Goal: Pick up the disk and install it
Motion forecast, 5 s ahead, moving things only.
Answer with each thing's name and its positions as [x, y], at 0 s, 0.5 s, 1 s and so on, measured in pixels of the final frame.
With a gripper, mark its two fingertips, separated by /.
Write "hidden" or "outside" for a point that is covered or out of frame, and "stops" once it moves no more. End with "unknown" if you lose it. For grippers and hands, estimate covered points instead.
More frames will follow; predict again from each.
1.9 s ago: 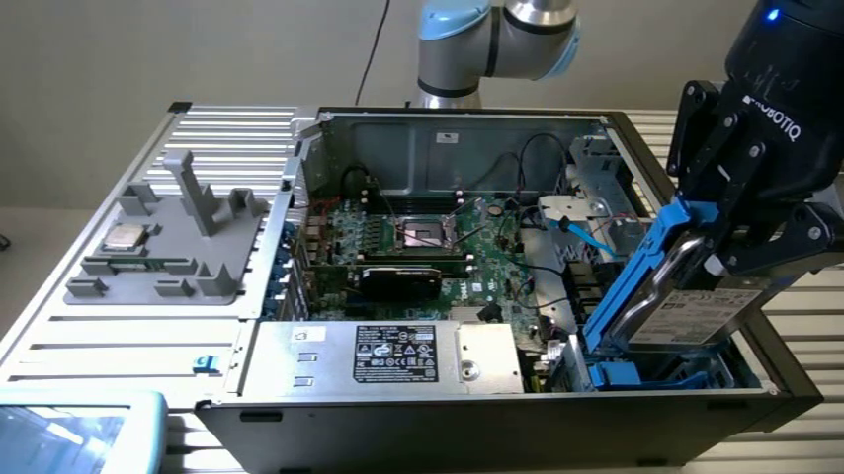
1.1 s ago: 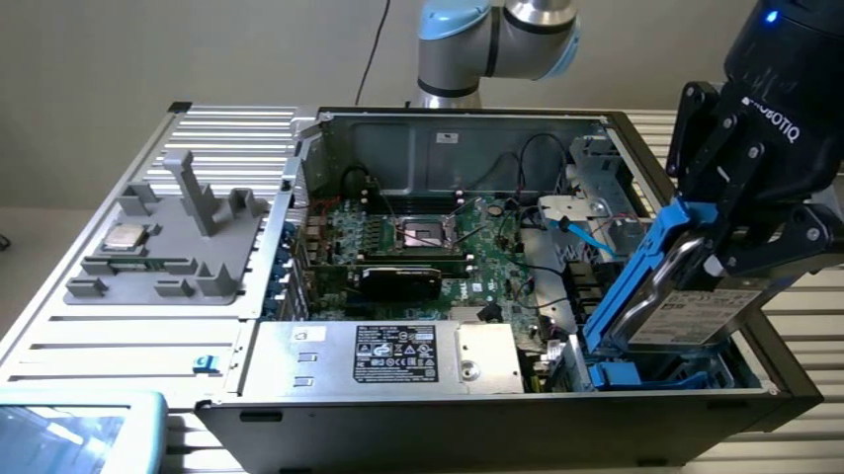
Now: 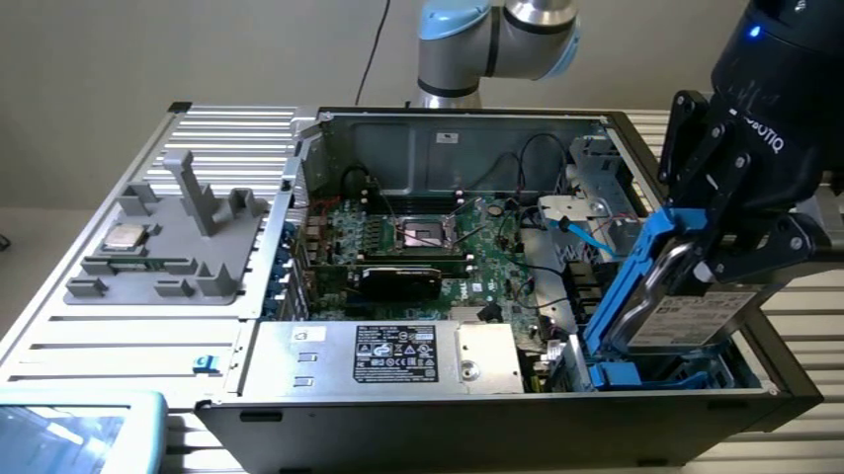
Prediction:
hard disk in blue caddy: [691, 284] [699, 274] [703, 267] [699, 267] [692, 271] [688, 276] [685, 282] [684, 285] [686, 283] stops
gripper: [681, 289]/[664, 257] [692, 274]/[674, 241] [694, 270]/[675, 237] [689, 270]/[670, 237] [682, 274]/[665, 241] [678, 281]/[661, 248] [674, 288]/[657, 255] [672, 292]/[656, 259] [675, 290]/[659, 257] [681, 283]/[664, 250] [683, 283]/[665, 250]

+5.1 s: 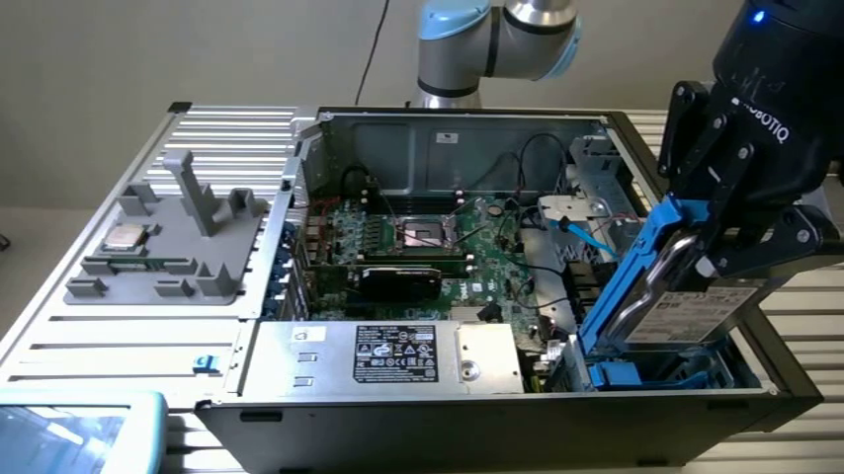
hard disk in blue caddy: [691, 279] [689, 282] [688, 284] [686, 287] [683, 289] [681, 289] stops
gripper: [683, 283]/[665, 250] [680, 287]/[662, 254] [680, 289]/[662, 257] [678, 291]/[660, 258] [673, 294]/[657, 262] [670, 295]/[654, 262] stops

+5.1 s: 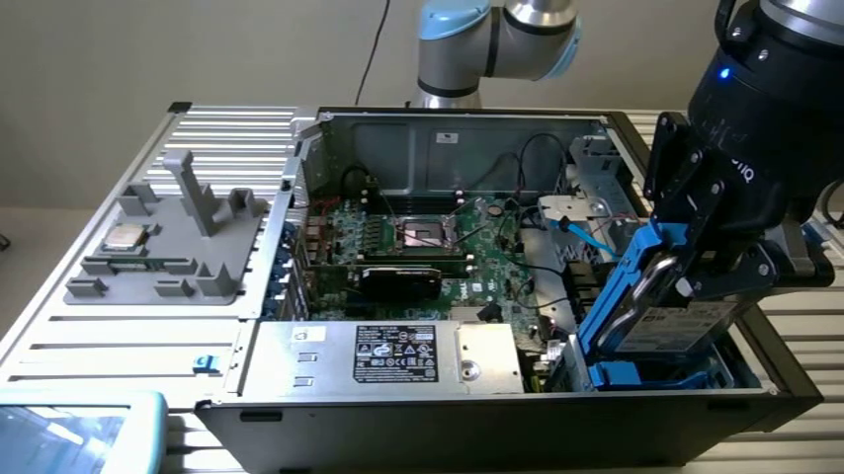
hard disk in blue caddy: [678, 294] [678, 294] [678, 294] [678, 294] [667, 311] [656, 328] [645, 345] [633, 362] [629, 369] stops

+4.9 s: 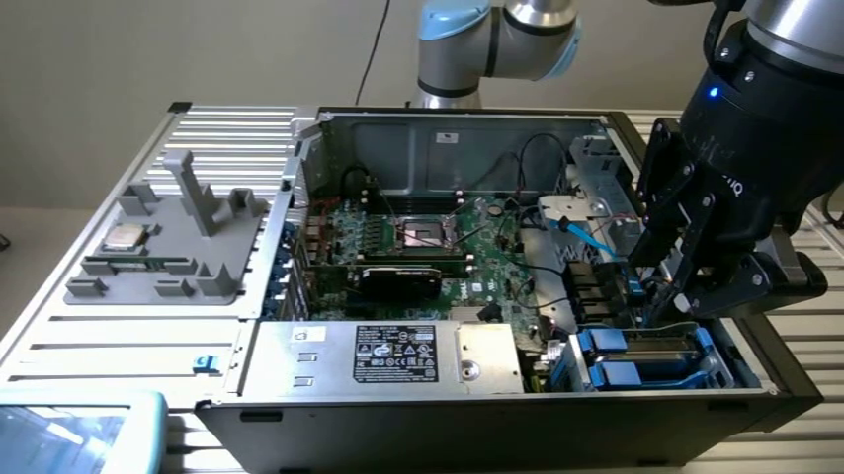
gripper: [665, 314]/[643, 265] [668, 314]/[645, 265] [672, 310]/[650, 261] [685, 308]/[662, 259] [708, 304]/[684, 256] [730, 305]/[705, 257] [733, 312]/[709, 264] [730, 319]/[706, 271] [727, 323]/[705, 275] stops

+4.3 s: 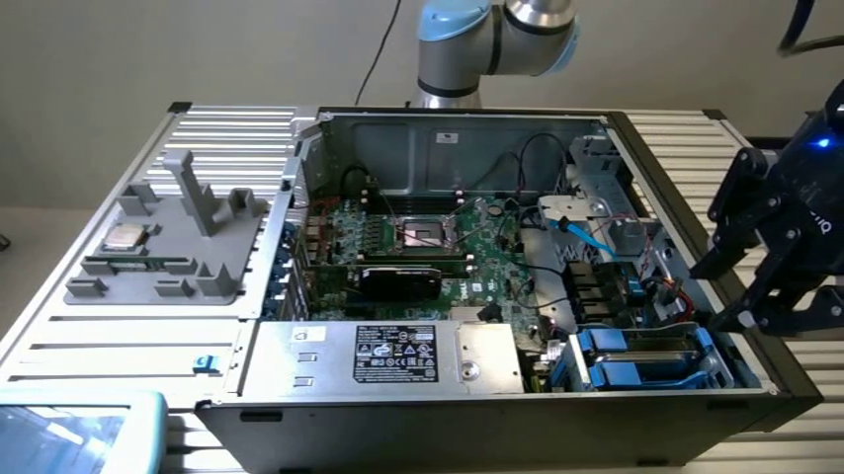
gripper: [725, 324]/[705, 277] [724, 327]/[706, 280] [724, 330]/[708, 283] [721, 332]/[709, 286] [711, 334]/[702, 289] [710, 336]/[703, 291] [709, 338]/[704, 294] [707, 339]/[704, 296] [703, 341]/[703, 299] [700, 338]/[701, 297] [699, 335]/[701, 294]

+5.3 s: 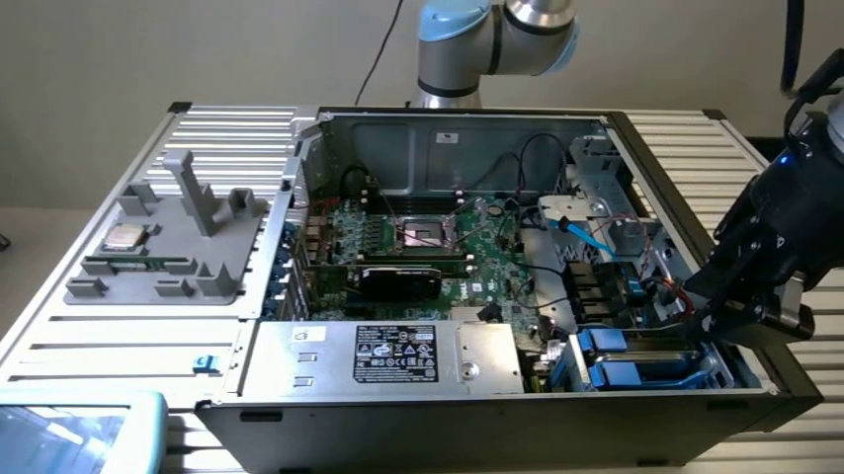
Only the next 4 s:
gripper: [697, 332]/[699, 292] [687, 328]/[690, 288] [677, 325]/[681, 287] [675, 325]/[679, 287] [675, 326]/[679, 288] [669, 324]/[672, 294] [662, 321]/[665, 298] [660, 317]/[661, 302] [659, 314]/[660, 305]

